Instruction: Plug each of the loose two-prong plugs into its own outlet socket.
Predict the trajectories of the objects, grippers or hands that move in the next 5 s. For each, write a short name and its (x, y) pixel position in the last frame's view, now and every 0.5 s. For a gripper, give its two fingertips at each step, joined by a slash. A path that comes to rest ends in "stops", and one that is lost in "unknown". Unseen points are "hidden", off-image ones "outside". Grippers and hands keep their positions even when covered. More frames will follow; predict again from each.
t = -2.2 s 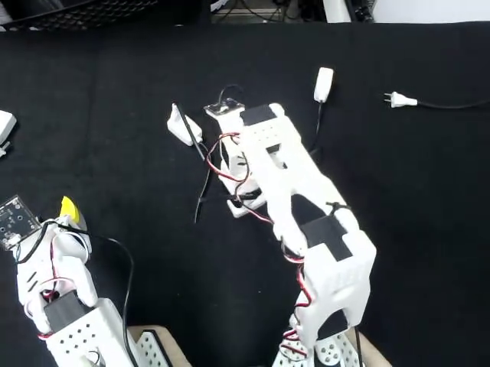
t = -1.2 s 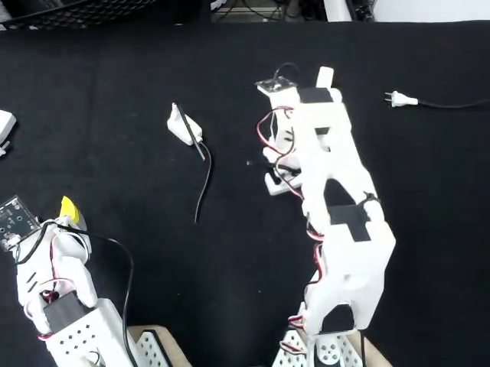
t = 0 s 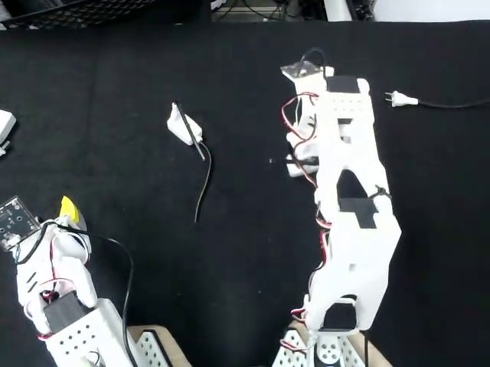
white outlet socket with black cord: (325, 84) hidden hidden hidden hidden hidden hidden (351, 93) stops
right gripper: (318, 151)/(325, 144) (317, 147)/(325, 141) (316, 143)/(324, 138) (315, 139)/(324, 135) (322, 146)/(330, 142) (329, 152)/(337, 149) (335, 158)/(344, 156) (347, 120)/(356, 117) (291, 174)/(299, 169) (249, 237)/(257, 230) (245, 263)/(258, 253)

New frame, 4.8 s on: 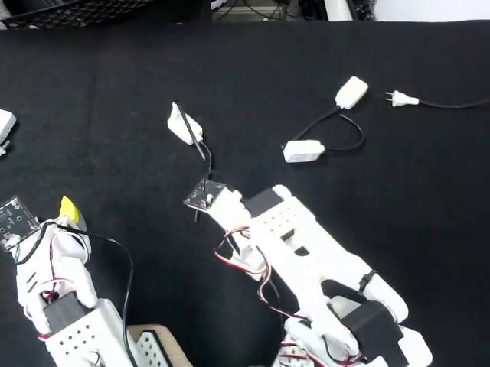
white outlet socket with black cord: (304, 151) (304, 151) (304, 151) (304, 151) (302, 150) (286, 163) (264, 203) (235, 222) (226, 217) (226, 216) (228, 219)
right gripper: (248, 263)/(257, 256) (240, 262)/(260, 249) (268, 216)/(281, 199) (296, 170)/(303, 148) (302, 158)/(305, 141) (291, 170)/(293, 154) (271, 209)/(270, 193) (243, 227)/(238, 212) (236, 222)/(229, 208) (235, 222)/(228, 204) (268, 185)/(264, 162)

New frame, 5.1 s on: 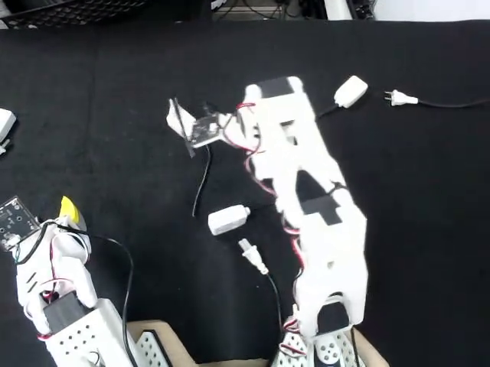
right gripper: (276, 175)/(273, 152) (275, 193)/(269, 172) (248, 214)/(241, 194) (232, 233)/(224, 213) (230, 224)/(224, 204) (234, 210)/(229, 191) (244, 210)/(237, 192) (257, 221)/(249, 203) (270, 231)/(260, 213) (278, 234)/(268, 216) (282, 231)/(274, 214)

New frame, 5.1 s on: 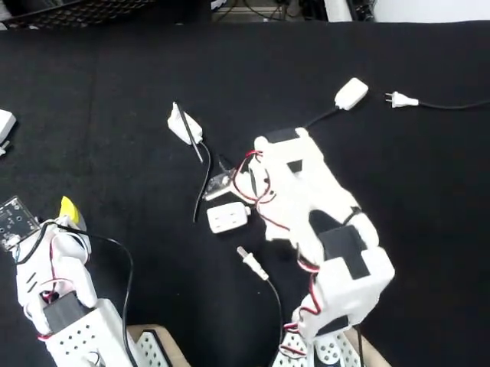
white two-prong plug with black cord: (253, 264) hidden hidden hidden (249, 279) (246, 278) (251, 271) (249, 271) (247, 271) hidden hidden
left gripper: (61, 199)/(65, 196) (62, 200)/(66, 197) (62, 200)/(66, 198) (63, 201)/(67, 199) (63, 201)/(67, 199) (63, 201)/(67, 199) (63, 201)/(67, 199) (64, 203)/(68, 201) (65, 205)/(70, 203) (69, 205)/(73, 203) (73, 204)/(78, 202)
right gripper: (283, 231)/(275, 213) (270, 245)/(266, 227) (257, 259)/(257, 241) (246, 272)/(251, 255) (245, 279)/(253, 267) (247, 277)/(255, 264) (259, 258)/(266, 244) (249, 261)/(261, 248) (240, 263)/(256, 252) (237, 267)/(254, 256) (238, 271)/(254, 260)

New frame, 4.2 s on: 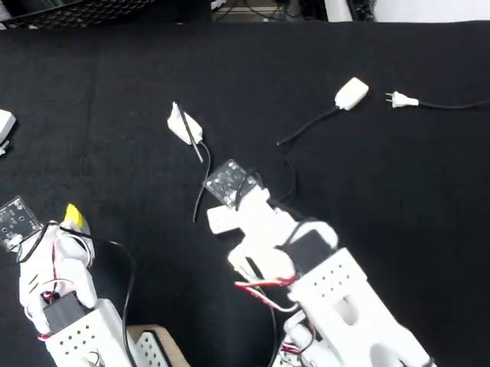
white two-prong plug with black cord: (247, 271) hidden hidden hidden hidden hidden hidden hidden (214, 188) (219, 189) (228, 197)
left gripper: (66, 206)/(70, 203) (71, 204)/(75, 203) (75, 203)/(80, 202) (78, 203)/(83, 201) (78, 203)/(83, 201) (76, 200)/(84, 197) (102, 191)/(125, 187) (155, 189)/(188, 191) (185, 186)/(217, 202) (203, 183)/(234, 205) (204, 178)/(236, 200)
right gripper: (236, 265)/(253, 253) (237, 269)/(254, 257) (239, 273)/(254, 261) (240, 275)/(253, 264) (242, 274)/(251, 266) (239, 236)/(248, 228) (222, 216)/(232, 208) (204, 213)/(214, 203) (209, 191)/(217, 182) (214, 192)/(222, 183) (223, 200)/(231, 191)

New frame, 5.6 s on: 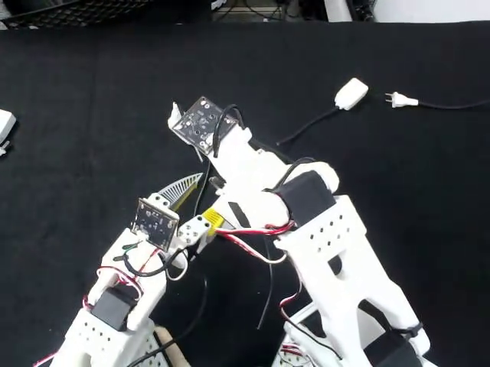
white two-prong plug with black cord: (229, 193) (229, 193) (233, 201) (242, 205) hidden hidden hidden (247, 196) (258, 201) hidden (240, 196)
left gripper: (204, 174)/(235, 196) (204, 174)/(235, 196) (178, 161)/(213, 171) (175, 159)/(211, 169) (191, 162)/(224, 178) (191, 161)/(226, 173) (191, 163)/(225, 175) (191, 164)/(225, 177) (191, 164)/(225, 177) (190, 163)/(224, 175) (188, 162)/(224, 173)
right gripper: (224, 196)/(232, 187) (224, 196)/(232, 187) (227, 204)/(236, 195) (236, 208)/(246, 200) (236, 209)/(245, 201) (236, 201)/(245, 192) (235, 198)/(244, 189) (242, 199)/(251, 191) (242, 207)/(251, 199) (229, 208)/(237, 199) (234, 200)/(243, 190)

